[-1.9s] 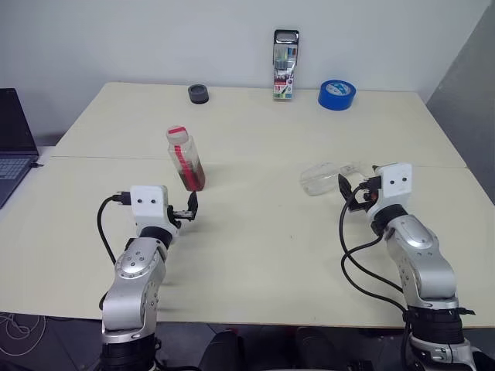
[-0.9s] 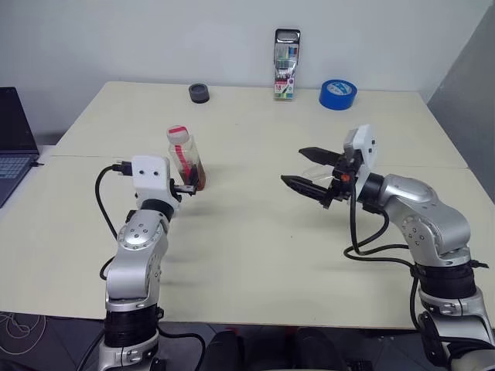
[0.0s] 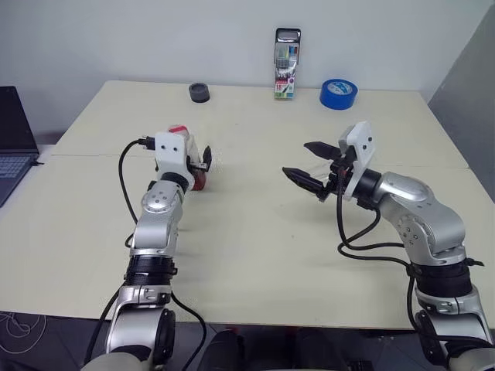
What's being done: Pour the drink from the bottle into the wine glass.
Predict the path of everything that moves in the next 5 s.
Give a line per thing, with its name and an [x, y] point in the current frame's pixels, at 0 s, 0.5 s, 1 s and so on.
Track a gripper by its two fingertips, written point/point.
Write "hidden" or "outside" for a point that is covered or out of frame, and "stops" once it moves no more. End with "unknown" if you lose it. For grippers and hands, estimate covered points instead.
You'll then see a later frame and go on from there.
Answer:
clear bottle with brown drink: [186, 161] [187, 161] [189, 160] [232, 166] [265, 177] [266, 176] [266, 176] [265, 175] stops
white bottle cap with red stripe: [177, 134] [178, 134] [182, 134] [230, 137] [266, 147] [266, 146] stops
left gripper: [167, 146]/[209, 145] [167, 147]/[209, 146] [174, 147]/[201, 146] [221, 152]/[244, 158] [258, 162]/[279, 173] [262, 158]/[282, 170] stops
right gripper: [282, 169]/[303, 145] [283, 166]/[306, 143] [284, 164]/[309, 141] [263, 155]/[288, 133] [248, 153]/[269, 132] [255, 141]/[263, 134] [256, 139]/[265, 129] [248, 147]/[267, 128] stops

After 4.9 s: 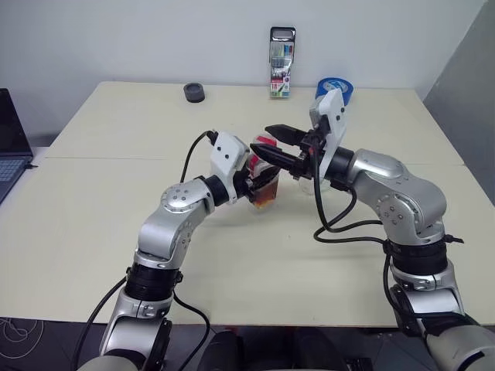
clear bottle with brown drink: [264, 173] [266, 172] [266, 173] [266, 176] [268, 183] [268, 175] [272, 175] [277, 181] [278, 183] [277, 177] [278, 176]
white bottle cap with red stripe: [265, 144] [267, 142] [267, 143] [265, 141] [268, 150] [268, 143] [272, 142] [277, 147] [278, 148] [277, 143] [279, 141]
left gripper: [260, 155]/[281, 167] [261, 155]/[282, 166] [262, 155]/[283, 167] [271, 156]/[287, 173] [278, 165]/[289, 185] [273, 157]/[288, 174] [276, 157]/[292, 174] [285, 163]/[298, 181] [288, 164]/[300, 183] [285, 159]/[298, 177] [286, 157]/[299, 175]
right gripper: [249, 145]/[265, 128] [248, 152]/[267, 128] [251, 147]/[265, 130] [251, 148]/[255, 128] [253, 169]/[258, 131] [247, 150]/[268, 120] [251, 148]/[270, 120] [261, 156]/[265, 127] [266, 160]/[269, 126] [259, 154]/[275, 122] [258, 150]/[273, 126]

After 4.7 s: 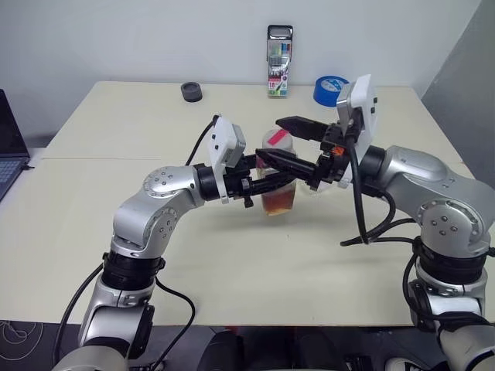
left gripper: [285, 156]/[298, 174] [288, 157]/[300, 175] [292, 162]/[304, 181] stops
right gripper: [255, 151]/[275, 122] [261, 149]/[271, 129] [259, 162]/[251, 129] [277, 172]/[280, 129] [265, 151]/[275, 124] [273, 158]/[276, 125] [281, 165]/[278, 126] [292, 172]/[284, 128] [256, 158]/[268, 114] [264, 158]/[277, 116] [275, 161]/[286, 120]

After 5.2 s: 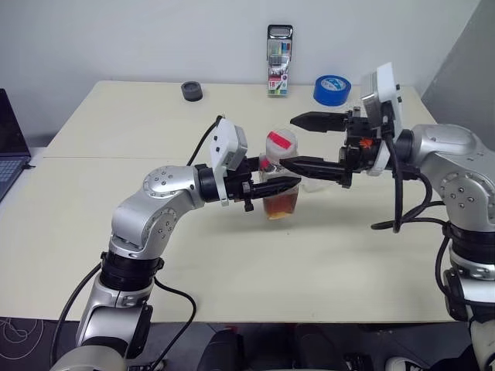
white bottle cap with red stripe: [282, 143] [282, 143] [282, 143] [280, 143] [282, 142] [283, 140] [296, 142] [317, 145] [338, 148] [352, 199] [353, 212]
right gripper: [279, 162]/[290, 121] [274, 158]/[285, 119] [265, 155]/[278, 116] [271, 156]/[284, 116] [274, 158]/[286, 119] [271, 154]/[280, 118] [281, 150]/[290, 122] [302, 149]/[313, 129] [324, 148]/[336, 136] [342, 195]/[357, 189] [340, 207]/[369, 200]

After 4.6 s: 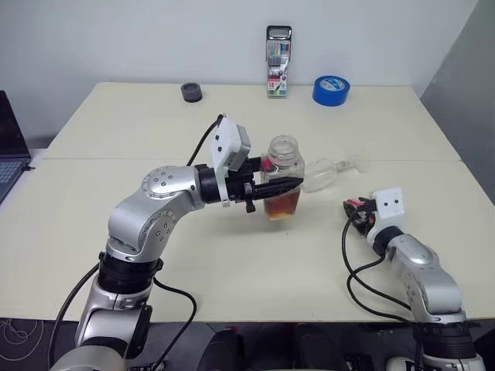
clear bottle with brown drink: [282, 178] [283, 179] [274, 174] [235, 160] [185, 146] [182, 157] [181, 162] stops
left gripper: [292, 160]/[304, 180] [293, 162]/[305, 182] [282, 156]/[295, 175] [234, 143]/[252, 154] [172, 131]/[196, 131] [168, 142]/[192, 143] [158, 155]/[193, 158] [170, 177]/[207, 187] [208, 190]/[238, 212] [229, 195]/[254, 222] [230, 195]/[256, 221]
right gripper: [343, 202]/[360, 197] [339, 208]/[371, 200] [329, 184]/[350, 159] [310, 167]/[326, 133] [288, 158]/[303, 121] [285, 158]/[301, 122] [284, 162]/[301, 128] [294, 181]/[312, 149] [323, 184]/[338, 151] [339, 180]/[345, 149] [338, 177]/[342, 147]

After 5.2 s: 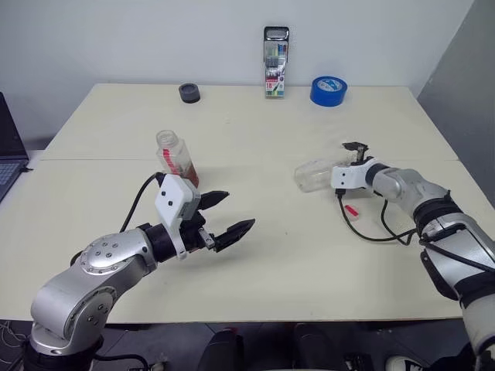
clear wine glass: [333, 175] [327, 170] [289, 140] [276, 149] [265, 155] stops
left gripper: [230, 193]/[256, 220] [229, 192]/[255, 218] [213, 225]/[242, 246] [190, 228]/[225, 243] [174, 227]/[214, 238] [165, 221]/[204, 228] [155, 215]/[195, 219] [145, 200]/[183, 202] [148, 185]/[182, 190] [155, 173]/[186, 182] [162, 169]/[192, 179]
right gripper: [337, 174]/[342, 144] [337, 166]/[339, 159] [296, 147]/[299, 141] [274, 162]/[281, 157] [262, 173]/[272, 168] [273, 179]/[288, 167] [284, 186]/[304, 167] [292, 209]/[303, 177] [284, 204]/[294, 168] [281, 200]/[293, 164] [281, 198]/[295, 162]

